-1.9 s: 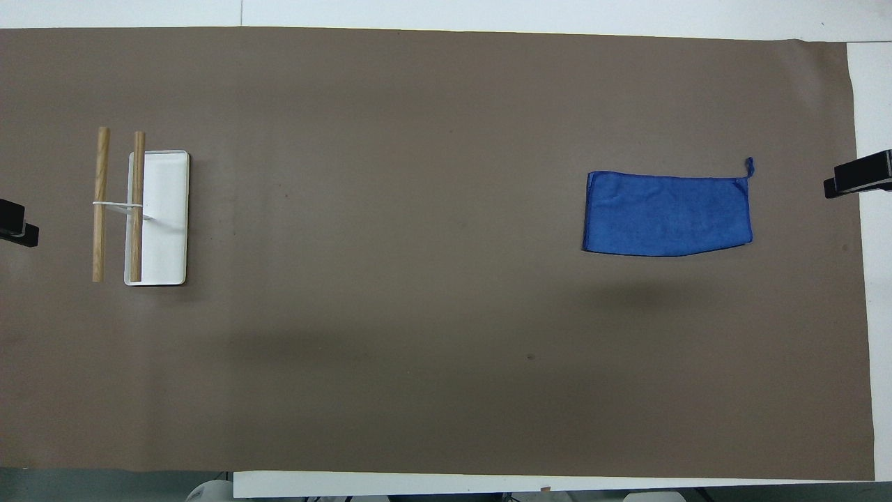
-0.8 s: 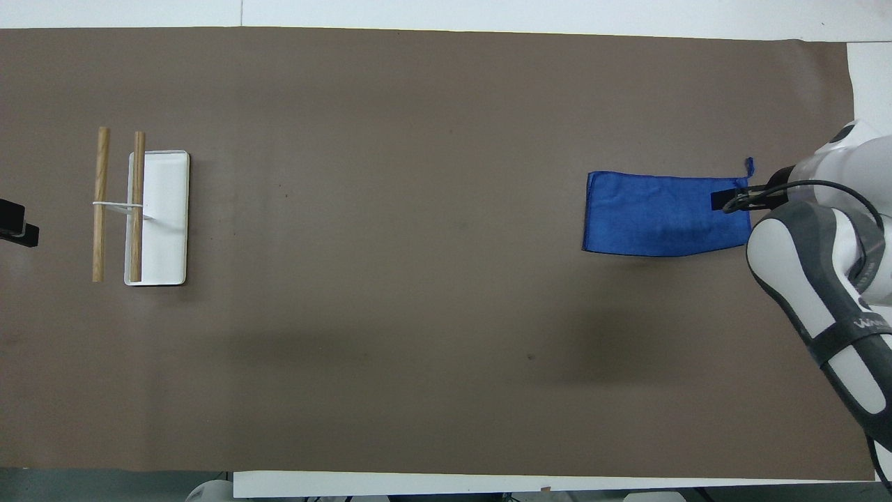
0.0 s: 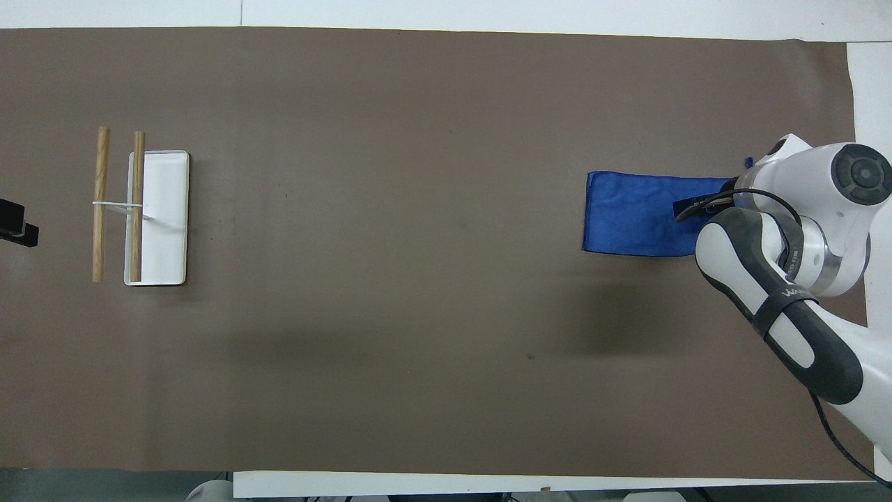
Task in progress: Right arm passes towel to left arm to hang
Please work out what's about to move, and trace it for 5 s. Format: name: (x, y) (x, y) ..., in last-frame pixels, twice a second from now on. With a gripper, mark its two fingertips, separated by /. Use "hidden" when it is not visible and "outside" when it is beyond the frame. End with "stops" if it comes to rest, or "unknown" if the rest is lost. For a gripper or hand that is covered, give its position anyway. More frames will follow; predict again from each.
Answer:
blue towel: (668, 213) (667, 213) (656, 213) (614, 213) (486, 215) (362, 204) (295, 192) (287, 192) (287, 194) (286, 194) (292, 197)
robot's left gripper: (30, 238)/outside (30, 238)/outside (30, 238)/outside (31, 238)/outside (49, 233)/outside (127, 193)/(102, 259) (194, 181)/(202, 247) (230, 169)/(248, 234) (251, 178)/(265, 227) (264, 197)/(266, 203) (265, 200)/(266, 201)
robot's right gripper: (725, 206)/(677, 211) (719, 211)/(676, 216) (692, 210)/(685, 211) (668, 207)/(665, 206) (524, 197)/(521, 195) (371, 182)/(369, 178) (318, 164)/(317, 159) (313, 166)/(312, 161) stops

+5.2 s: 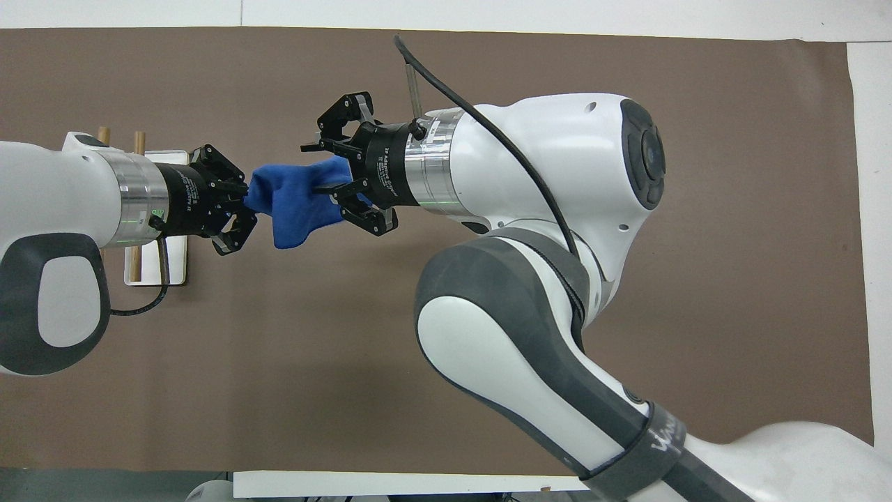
blue towel: (295, 198) (250, 203) (231, 210) (176, 203) (161, 209) (131, 194) (106, 180) (100, 179) (98, 182) (98, 188) (105, 193)
robot's left gripper: (265, 199)/(266, 201) (247, 185)/(247, 187) (185, 177)/(184, 178) (143, 177)/(142, 178) (114, 175)/(114, 176) (76, 151)/(75, 152) (35, 135)/(34, 136) (25, 132)/(24, 133) (15, 134)/(13, 134) (7, 158)/(6, 158) (32, 180)/(23, 182)
robot's right gripper: (317, 184)/(308, 151) (400, 200)/(354, 145) (625, 168)/(562, 158) (827, 174)/(757, 173) (865, 176)/(791, 181) outside/(815, 195) outside/(819, 196) outside/(818, 196) stops

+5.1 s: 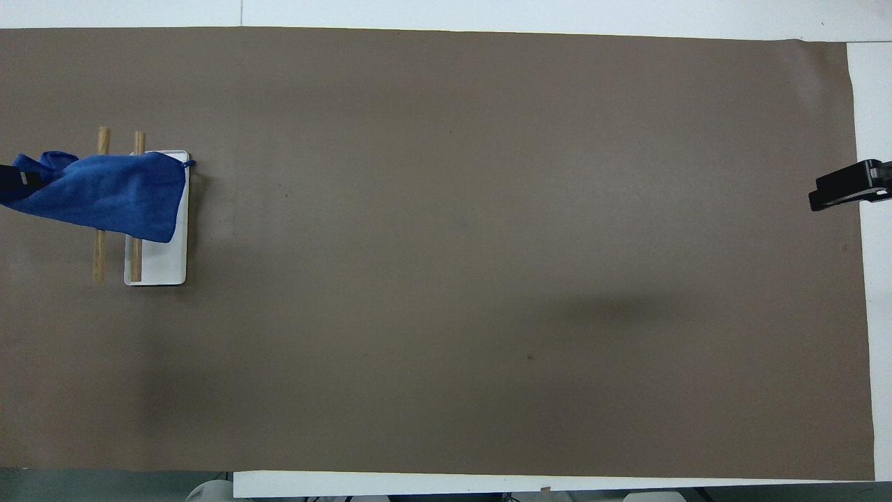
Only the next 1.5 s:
blue towel: (106, 194) (134, 194) stops
robot's left gripper: (34, 181)/(18, 184) (24, 181)/outside (43, 209)/outside (57, 226)/outside

